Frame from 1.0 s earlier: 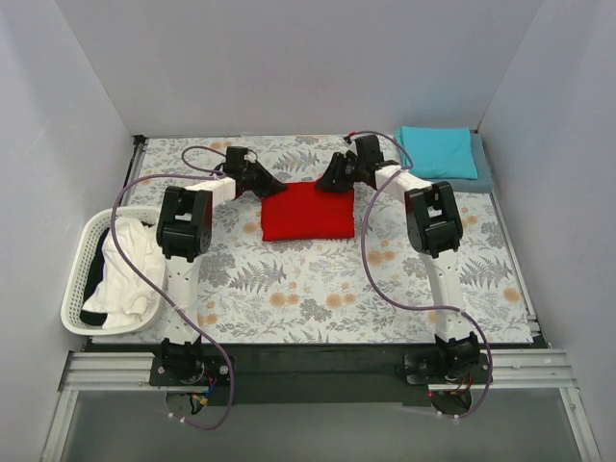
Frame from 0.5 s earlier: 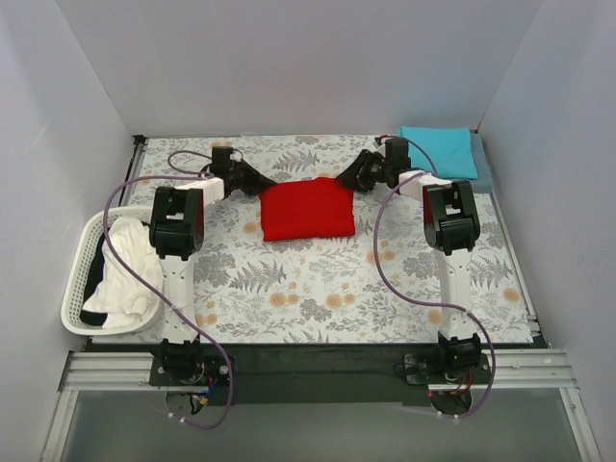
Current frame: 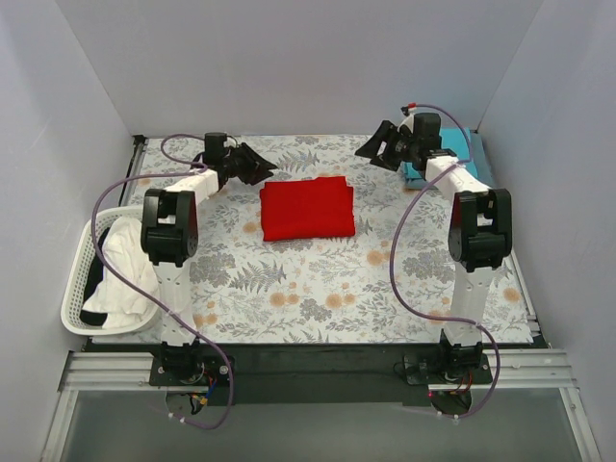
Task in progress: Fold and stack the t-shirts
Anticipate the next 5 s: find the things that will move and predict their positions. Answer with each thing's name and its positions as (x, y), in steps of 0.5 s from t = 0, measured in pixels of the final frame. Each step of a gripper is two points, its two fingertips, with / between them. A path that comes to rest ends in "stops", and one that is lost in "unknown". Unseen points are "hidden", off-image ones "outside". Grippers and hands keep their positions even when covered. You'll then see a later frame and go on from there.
red t-shirt: (307, 209) (307, 209) (307, 209) (317, 202) (352, 178) (385, 159) (397, 150) (409, 135) (420, 140) (431, 150) (438, 155)
robot's left gripper: (274, 174)/(278, 167) (315, 216)/(320, 212) (313, 227)/(317, 224) (314, 206)/(319, 203) (306, 202)/(312, 199) (306, 207)/(312, 205) (308, 212)/(313, 210) (308, 212)/(314, 210) (309, 213)/(314, 210) (309, 216)/(314, 213) (281, 228)/(288, 226)
robot's right gripper: (356, 153)/(369, 161) (340, 208)/(360, 213) (336, 208)/(347, 211) (344, 204)/(344, 204) (383, 160)/(383, 160) (412, 129)/(412, 129) (422, 121)/(422, 121) (430, 104)/(430, 104) (447, 109)/(447, 109) (441, 123)/(472, 119) (352, 175)/(384, 169)

